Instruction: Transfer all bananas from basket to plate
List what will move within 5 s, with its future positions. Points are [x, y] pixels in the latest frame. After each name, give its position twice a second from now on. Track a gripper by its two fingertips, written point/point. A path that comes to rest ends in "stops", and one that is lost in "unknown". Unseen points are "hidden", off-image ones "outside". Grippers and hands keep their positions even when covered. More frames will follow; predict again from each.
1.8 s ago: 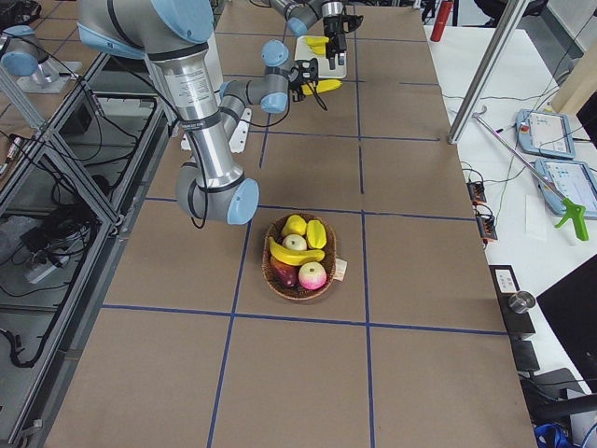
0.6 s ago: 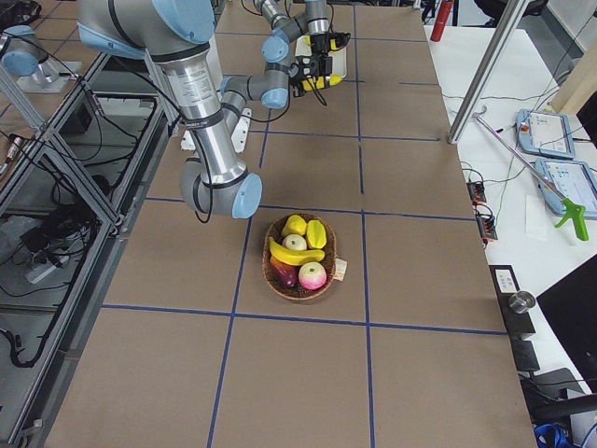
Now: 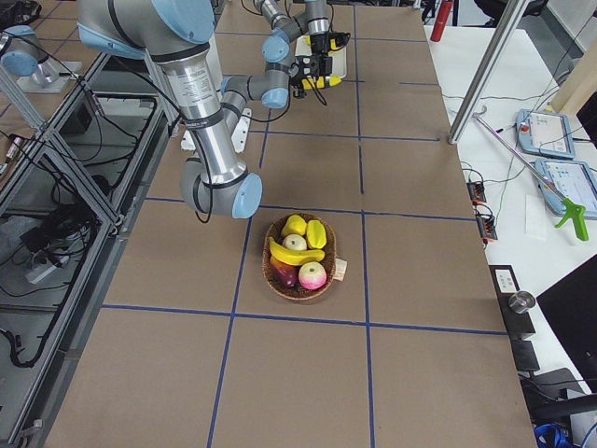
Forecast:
yellow banana: [322, 83] [326, 80] [328, 75] [326, 66] [323, 56] [322, 49] [324, 50] stops
robot's left gripper: [324, 90]/[326, 89] [325, 91]/[328, 90] [335, 82]/[338, 82] [335, 66]/[338, 67] [330, 56]/[333, 57] [330, 50]/[333, 52] [333, 50]/[337, 52] [334, 44]/[342, 50] [333, 35]/[340, 41] [332, 33]/[338, 38] [332, 32]/[337, 37]
robot's right gripper: [304, 81]/[305, 94] [304, 77]/[304, 99] [310, 92]/[309, 114] [317, 119]/[318, 140] [315, 135]/[318, 155] [313, 155]/[320, 174] [314, 160]/[321, 179] [314, 161]/[321, 181] [311, 173]/[319, 193] [299, 193]/[308, 215] [289, 206]/[297, 229]

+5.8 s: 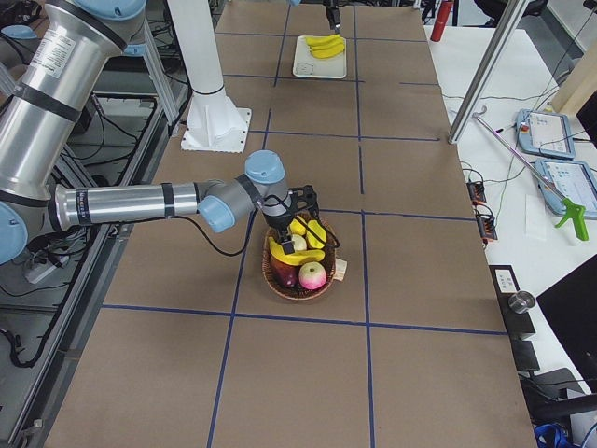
robot's right gripper: [285, 226]/[291, 251] [287, 237]/[292, 262] [286, 238]/[290, 262] [283, 233]/[284, 257] [282, 240]/[281, 262] [283, 239]/[281, 258] [281, 245]/[279, 262] [283, 244]/[281, 259] [279, 249]/[277, 263] [274, 254]/[273, 265] [276, 252]/[276, 259]

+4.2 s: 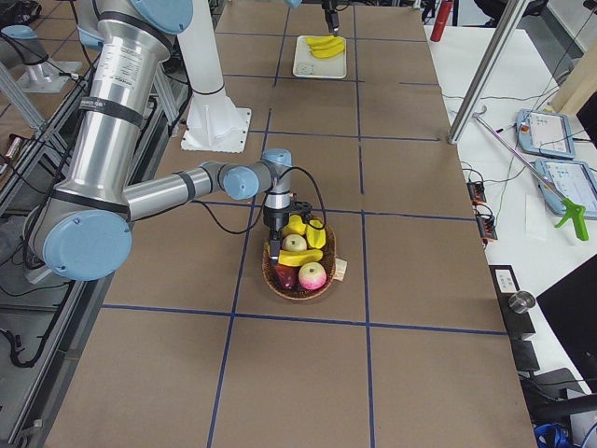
yellow banana: [295, 256] [294, 254] [294, 252] [300, 243] [311, 227] [323, 211] [330, 183] [332, 158] [333, 135] [333, 115] [331, 102]
robot's left gripper: [331, 35]/[335, 39] [330, 35]/[335, 40] [330, 36]/[334, 40] [330, 37]/[334, 41] [329, 37]/[333, 42] [329, 38]/[333, 42] [329, 39]/[333, 43] [332, 42]/[336, 45] [338, 49]/[345, 51] [336, 55]/[347, 59] [332, 63]/[347, 68]
robot's right gripper: [277, 251]/[276, 264] [274, 255]/[273, 263] [276, 251]/[276, 258] [281, 254]/[281, 260] [295, 237]/[294, 242] [308, 211]/[308, 215] [316, 179]/[316, 184] [322, 145]/[321, 153] [319, 129]/[317, 137] [316, 116]/[315, 123] [315, 106]/[314, 112]

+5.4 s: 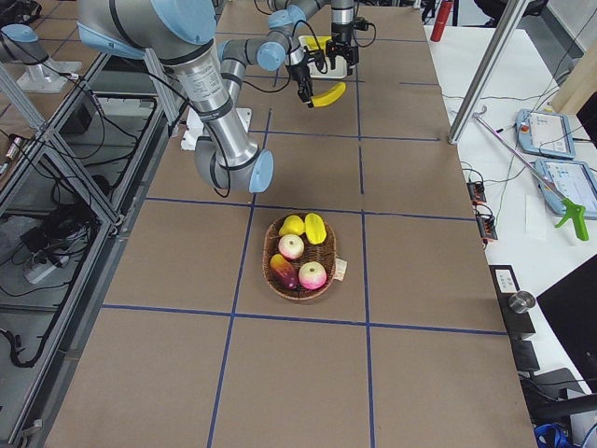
yellow banana: [328, 96] [327, 94] [325, 92] [324, 91] [323, 91] [323, 91] [323, 73] [323, 57] hidden hidden hidden
robot's left gripper: [333, 72]/[348, 78] [330, 78]/[346, 84] [328, 82]/[343, 87] [331, 85]/[341, 89] [332, 86]/[338, 88] [332, 85]/[338, 88] [333, 71]/[337, 74] [334, 54]/[337, 57] [331, 49]/[334, 53] [331, 53]/[334, 56] [333, 45]/[339, 52]
robot's right gripper: [312, 100]/[311, 106] [311, 97]/[310, 103] [311, 96]/[310, 102] [311, 96]/[310, 102] [310, 89]/[308, 100] [310, 83]/[308, 98] [314, 90]/[313, 106] [320, 113]/[321, 129] [322, 128]/[325, 144] [321, 131]/[325, 147] [324, 133]/[328, 149]

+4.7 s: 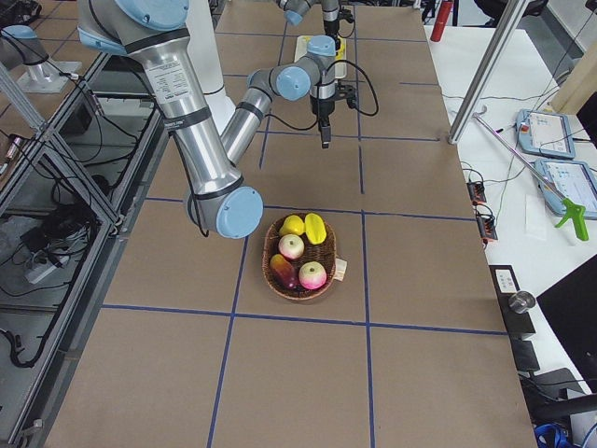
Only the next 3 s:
robot's left gripper: [332, 53]/[335, 57] [337, 35]/[341, 42] [338, 17]/[336, 26] [334, 1]/[328, 9] outside/[326, 2] outside/[321, 1] outside/[320, 0]
robot's right gripper: [321, 131]/[325, 147] [327, 142]/[334, 159] [328, 184]/[340, 204] [313, 226]/[328, 251] [304, 253]/[315, 281] [304, 269]/[312, 298] [301, 271]/[307, 301]

